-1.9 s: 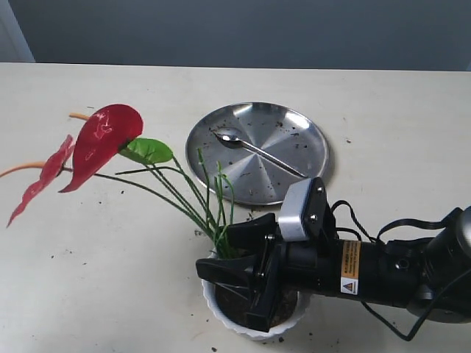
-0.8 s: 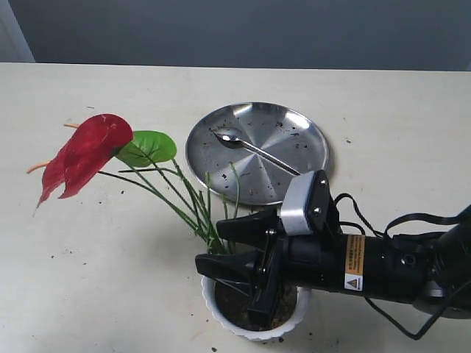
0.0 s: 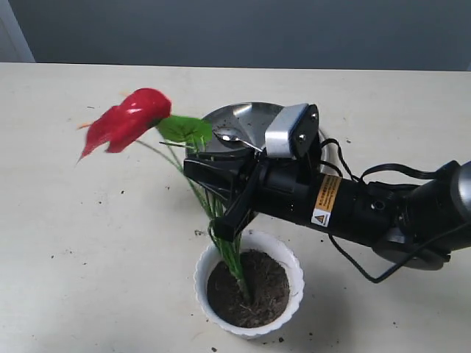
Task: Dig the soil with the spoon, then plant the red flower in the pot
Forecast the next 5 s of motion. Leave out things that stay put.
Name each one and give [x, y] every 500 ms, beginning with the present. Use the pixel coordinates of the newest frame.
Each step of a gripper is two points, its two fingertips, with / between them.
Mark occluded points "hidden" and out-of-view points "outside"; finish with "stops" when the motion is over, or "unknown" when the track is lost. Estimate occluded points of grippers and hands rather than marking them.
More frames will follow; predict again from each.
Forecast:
red flower plant with green leaf: [163, 158] [157, 153] [152, 170] [161, 167] [127, 213] [130, 207] [148, 189] [156, 185] [150, 215] [160, 242] [219, 204]
robot's right gripper: [189, 166]/[193, 161] [189, 183]/[190, 182] [231, 211]/[232, 210] [259, 207]/[260, 206] [261, 222]/[262, 221] [287, 223]/[288, 222] [298, 229]/[299, 228] [300, 231]/[301, 230] [303, 244]/[305, 243] [306, 246]/[307, 245] [318, 241]/[319, 240]

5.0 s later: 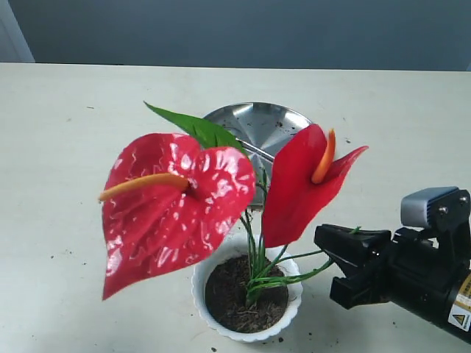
red flower plant with green leaf: [219, 204] [365, 279] [305, 287] [230, 277] [186, 270] [102, 269] [95, 283] [108, 285] [134, 275] [145, 251] [146, 246]
white pot of soil: [247, 288] [194, 303] [174, 298] hidden hidden [140, 308] [141, 307] [140, 308] [135, 309] [127, 309] [121, 308]
robot's right gripper: [318, 241]/[319, 240] [301, 260]/[302, 260] [274, 253]/[275, 253] [229, 226]/[230, 225] [210, 228]/[210, 228] [169, 223]/[170, 222] [163, 242]/[164, 240] [174, 238]/[176, 237] [165, 242]/[166, 241] [153, 222]/[154, 220] [143, 184]/[144, 183]

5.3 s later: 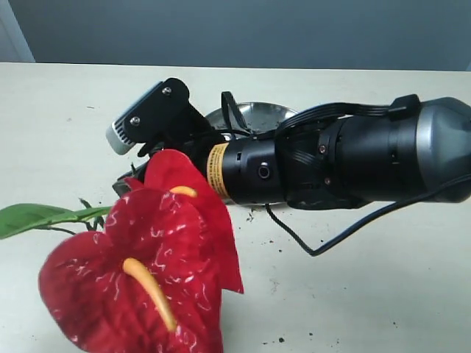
red flower plant with green leaf: [140, 259] [169, 259] [147, 245] [92, 221] [87, 266] [72, 251] [69, 235] [74, 210] [154, 249] [176, 267] [223, 265]
robot's right gripper: [119, 190]/[121, 189] [107, 199]/[122, 183] [104, 200]/[121, 182] [69, 174]/[106, 141] [67, 224]/[105, 188] [59, 185]/[99, 152] [58, 170]/[98, 137] [68, 136]/[109, 103] [50, 132]/[95, 98] outside/[48, 97] outside

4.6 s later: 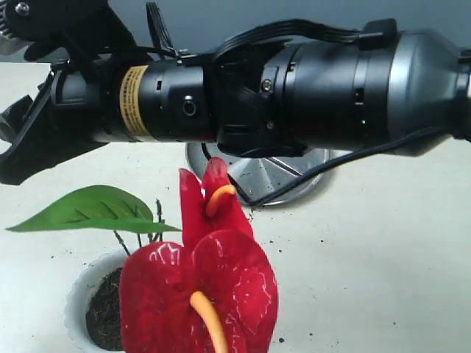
red flower plant with green leaf: [177, 268] [234, 265] [235, 265] [237, 266] [238, 266] [240, 267] [241, 267] [242, 267] stops
robot's right gripper: outside/[42, 92] outside [352, 157]/[352, 157] [374, 107]/[375, 107] [437, 151]/[437, 151] outside outside outside stops

